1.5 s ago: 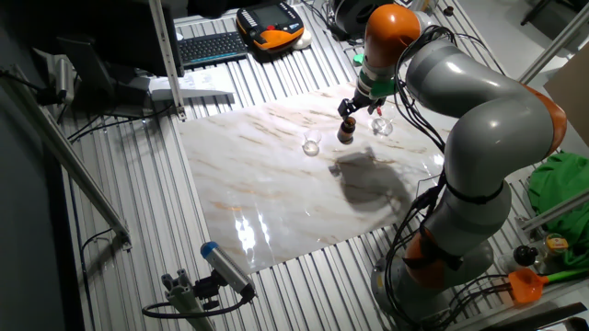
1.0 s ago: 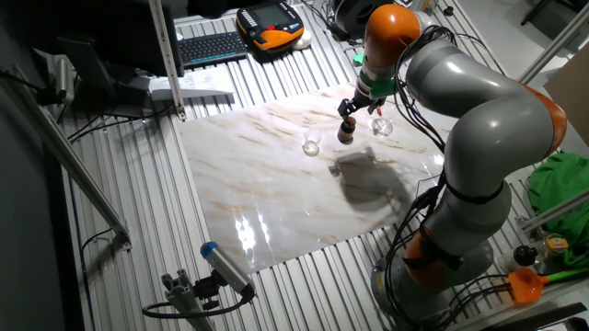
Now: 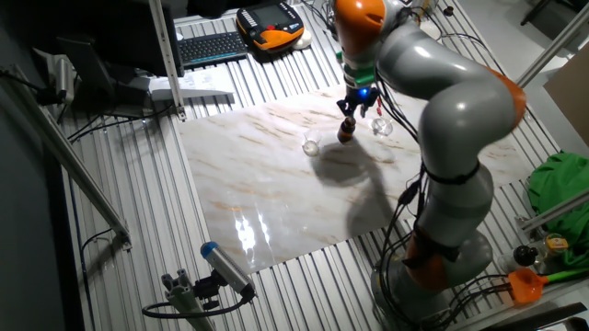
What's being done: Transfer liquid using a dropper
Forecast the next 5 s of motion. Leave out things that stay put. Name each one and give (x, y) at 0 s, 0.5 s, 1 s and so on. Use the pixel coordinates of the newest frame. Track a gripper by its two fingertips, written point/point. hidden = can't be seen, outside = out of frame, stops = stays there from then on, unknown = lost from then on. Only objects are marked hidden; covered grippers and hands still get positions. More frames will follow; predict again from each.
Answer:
gripper: (350, 120)/(361, 116) (356, 118)/(356, 118) (357, 118)/(357, 118) (357, 118)/(357, 118) (357, 118)/(357, 118) (357, 117)/(357, 117) (357, 117)/(357, 117) (357, 117)/(357, 117) (359, 108)/(362, 107) (361, 101)/(369, 97) (365, 100)/(372, 97)

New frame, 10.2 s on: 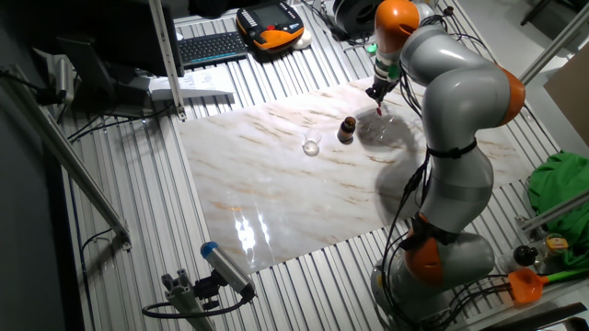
glass dropper with red bulb: (379, 112) (379, 112) (379, 110) (381, 106) (382, 102) (384, 97) (387, 95) (388, 95) (384, 98) (380, 101) (380, 101)
gripper: (375, 100)/(377, 99) (376, 100)/(377, 99) (377, 97)/(377, 97) (378, 93)/(378, 93) (379, 88)/(380, 88) (382, 81)/(382, 81) (384, 79)/(385, 79) (387, 80)/(388, 80) (383, 83)/(384, 83) (379, 86)/(380, 86) (379, 86)/(380, 86)

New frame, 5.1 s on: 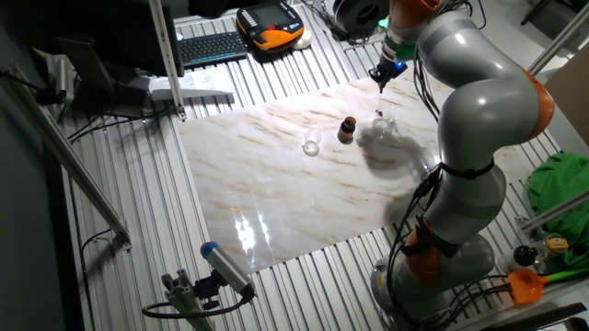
glass dropper with red bulb: (380, 101) (380, 101) (376, 98) (371, 96) (363, 96) (357, 97) (354, 101) (351, 105) (351, 108) (351, 111) (351, 113)
gripper: (379, 86)/(380, 86) (379, 86)/(380, 86) (379, 86)/(379, 86) (371, 79)/(372, 79) (364, 77)/(365, 77) (357, 82)/(357, 82) (353, 87)/(354, 87) (352, 90)/(353, 90) (351, 93)/(352, 93) (351, 97)/(352, 97) (352, 100)/(352, 100)

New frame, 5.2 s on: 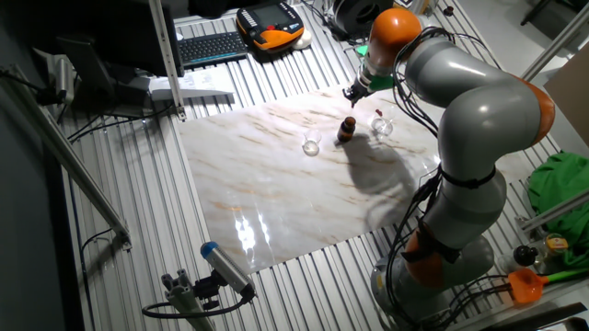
gripper: (351, 101)/(352, 101) (350, 105)/(351, 105) (351, 109)/(351, 109) (350, 111)/(351, 111) (350, 113)/(350, 112) stops

